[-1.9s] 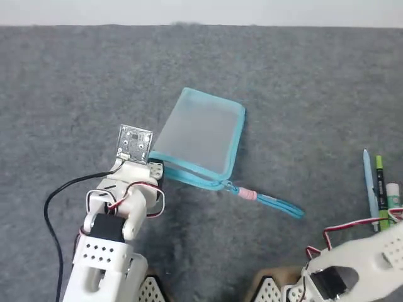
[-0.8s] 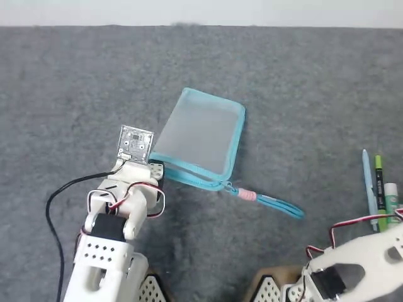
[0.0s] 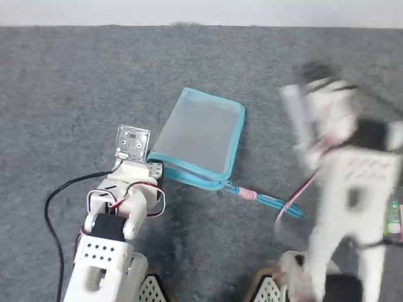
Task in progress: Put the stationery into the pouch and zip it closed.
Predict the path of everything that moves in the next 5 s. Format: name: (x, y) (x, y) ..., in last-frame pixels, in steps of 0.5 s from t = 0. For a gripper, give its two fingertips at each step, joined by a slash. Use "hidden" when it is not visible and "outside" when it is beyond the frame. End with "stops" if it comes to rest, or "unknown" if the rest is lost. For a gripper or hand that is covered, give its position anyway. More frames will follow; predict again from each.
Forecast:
blue mesh zipper pouch: (200, 138) (191, 133) (199, 132) (207, 131) (214, 128) (211, 130) (206, 132) (201, 134) stops
white pen: (302, 129) (205, 198) (214, 170) (210, 146) (199, 125) (197, 120) stops
left gripper: (147, 157)/(154, 158) (139, 151)/(147, 152) (155, 153)/(163, 155) (168, 155)/(175, 156) (178, 156)/(185, 158) (172, 155)/(179, 157) (161, 154)/(169, 156) (153, 154)/(161, 155) stops
right gripper: (301, 131)/(309, 128) (205, 201)/(210, 195) (211, 172)/(217, 166) (213, 155)/(224, 147) (213, 146)/(230, 133) outside outside outside outside (366, 187)/(387, 183) (359, 186)/(379, 183)

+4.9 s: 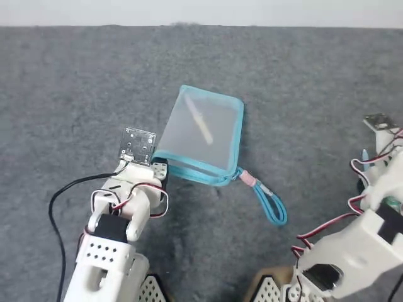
blue mesh zipper pouch: (201, 135) (201, 135) (201, 135) (201, 135) (201, 135) (201, 134) (201, 134) (203, 132) (210, 125) (210, 126) (206, 129)
white pen: (198, 120) (198, 120) (198, 120) (198, 120) (198, 120) (199, 118) (200, 118) (202, 115) (201, 111) (199, 109) (203, 111)
light blue pen: (370, 190) (369, 190) (361, 191) (326, 171) (245, 186) (236, 189) (210, 198) (225, 173) (224, 151) (212, 136) (204, 129)
left gripper: (153, 155)/(161, 157) (153, 155)/(161, 157) (153, 155)/(161, 157) (153, 155)/(161, 157) (153, 155)/(161, 157) (153, 154)/(161, 155) (153, 152)/(161, 153) (158, 152)/(165, 154) (178, 157)/(185, 159) (178, 156)/(185, 158) (166, 154)/(174, 155)
right gripper: (360, 186)/(380, 182) (356, 187)/(375, 184) (356, 187)/(366, 185) (322, 171)/(330, 167) (242, 188)/(248, 182) (233, 190)/(239, 184) (211, 203)/(216, 196) (214, 169)/(220, 163) (211, 145)/(220, 138) (208, 140)/(224, 128) (223, 148)/(241, 134)

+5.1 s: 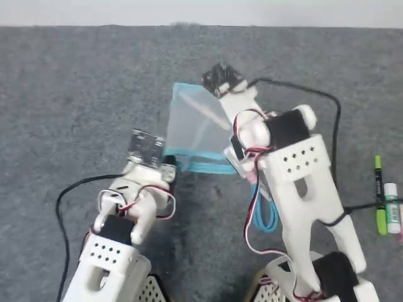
blue mesh zipper pouch: (205, 129) (201, 129) (188, 131) (202, 134) (205, 137) (205, 137) (205, 137) (205, 137) (205, 137) (205, 137) (209, 136)
white pen: (205, 111) (205, 111) (196, 115) (209, 116) (212, 118) stops
light blue pen: (203, 128) (195, 126) (192, 128) (206, 128) (211, 129) stops
green and black highlighter: (380, 195) (380, 195) (380, 195) (380, 195) (380, 195) (380, 195) (380, 195) (379, 195) (358, 201) (286, 178) (242, 187)
left gripper: (163, 154)/(171, 155) (157, 148)/(164, 149) (135, 143)/(142, 143) (153, 152)/(160, 153) (155, 154)/(162, 155) (155, 154)/(162, 155) (155, 154)/(162, 155) (155, 154)/(162, 155) (155, 154)/(162, 155) (155, 154)/(162, 155) (163, 155)/(170, 157)
right gripper: (228, 151)/(247, 137) (241, 165)/(259, 152) (258, 165)/(276, 154) (288, 167)/(308, 158) (348, 192)/(368, 187) (366, 203)/(387, 199) (368, 200)/(387, 196) (374, 197)/(383, 194) (354, 200)/(363, 198) (284, 181)/(292, 176) (239, 189)/(245, 183)

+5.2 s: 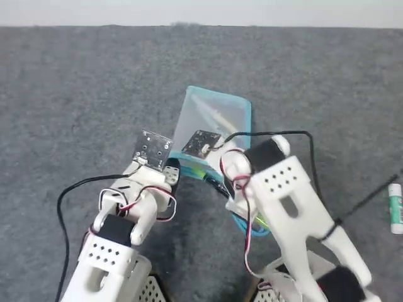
white pen: (215, 115) (205, 111) (204, 109) (209, 110) stops
light blue pen: (213, 127) (206, 121) (206, 117) (210, 119) (211, 120) (211, 120) (211, 120) (211, 120) (211, 120) (211, 120) hidden
green and black highlighter: (231, 199) (225, 157) (210, 129) (202, 122) (201, 122) (201, 122) (201, 122) (201, 122) (201, 122) (201, 122) hidden
green and white glue stick: (396, 209) (396, 209) (396, 209) (396, 209) (396, 209) (396, 209) (396, 209) (396, 209) (384, 204) (377, 200) (377, 200)
left gripper: (168, 155)/(175, 158) (177, 156)/(184, 159) (181, 156)/(188, 158) (178, 156)/(185, 158) (175, 157)/(182, 159) stops
right gripper: (227, 200)/(232, 193) (218, 157)/(225, 150) (216, 140)/(230, 130) (284, 163)/(302, 154) (350, 186)/(368, 180) outside outside outside outside (234, 176)/(245, 165) (217, 171)/(228, 161)

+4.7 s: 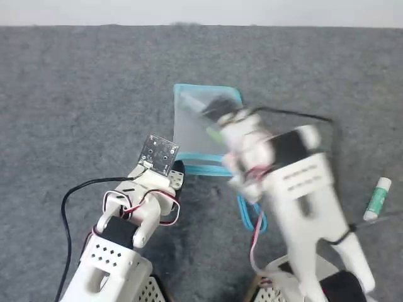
blue mesh zipper pouch: (212, 130) (213, 130) (203, 125) (207, 124) (208, 126) (208, 128) stops
white pen: (210, 111) (211, 111) (195, 107) (200, 106) (203, 108) (205, 109) stops
light blue pen: (211, 120) hidden (198, 115) (203, 115) (206, 117) (208, 118) (208, 118) (208, 118) (208, 118) (208, 118) hidden
green and white glue stick: (377, 200) (377, 200) (377, 200) (377, 200) hidden hidden hidden hidden (251, 168) (236, 176) hidden
pink eraser: (238, 170) hidden (214, 153) (194, 123) stops
left gripper: (174, 157)/(181, 160) (179, 159)/(186, 162) (186, 160)/(193, 163) (188, 158)/(194, 161) (181, 157)/(188, 160) (176, 156)/(183, 159) (176, 156)/(183, 159) (176, 156)/(183, 159) (176, 156)/(183, 159) (176, 156)/(183, 159) (180, 157)/(187, 160)
right gripper: (234, 176)/(245, 165) (205, 168)/(217, 159) (200, 149)/(211, 140) (196, 140)/(215, 126) (286, 169)/(307, 162) (364, 198)/(389, 199) (366, 200)/(387, 203) (368, 199)/(383, 203) (282, 183)/(294, 178) (234, 185)/(244, 176) (217, 175)/(227, 165)

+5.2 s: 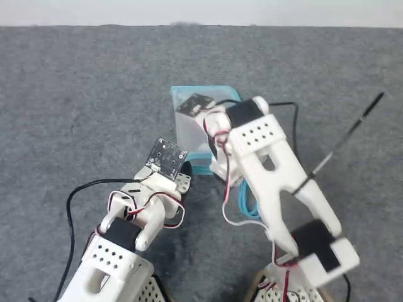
blue mesh zipper pouch: (212, 130) (198, 124) (191, 123) (193, 123) (199, 125) (200, 126) (197, 125) (193, 122) (191, 118) (199, 125) (204, 132)
white pen: (208, 110) (189, 106) (181, 104) (183, 104) (192, 106) (196, 107) (193, 106) (191, 103) (188, 99) (199, 104) (207, 110)
light blue pen: hidden hidden (185, 111) (187, 111) (195, 114) (199, 115) (197, 113) (194, 111) (191, 108) (200, 113) (207, 118)
green and black highlighter: hidden hidden hidden hidden (198, 117) (196, 116) (194, 115) (192, 113) (190, 109) (197, 115) hidden
green and white glue stick: hidden (205, 154) (203, 149) hidden (211, 131) (208, 130) (203, 128) (200, 125) (199, 120) (207, 131) (211, 141)
pink eraser: (195, 121) (179, 120) (172, 120) (172, 118) (177, 116) (179, 115) (176, 113) (174, 111) (171, 109) (183, 113) (192, 116)
left gripper: (183, 158)/(190, 161) (178, 157)/(185, 159) (178, 157)/(185, 159) (179, 156)/(186, 158) (177, 155)/(184, 158) (170, 155)/(177, 157) (163, 153)/(170, 155) (158, 152)/(166, 153) (158, 151)/(166, 152) (155, 150)/(162, 151) (159, 153)/(167, 154)
right gripper: (212, 164)/(222, 155) (192, 147)/(203, 139) (190, 143)/(201, 135) (190, 139)/(206, 128) (211, 139)/(229, 125) (223, 145)/(241, 131) (219, 153)/(238, 140) (217, 155)/(233, 144) (215, 148)/(228, 139) (224, 161)/(232, 155) (229, 176)/(235, 171)

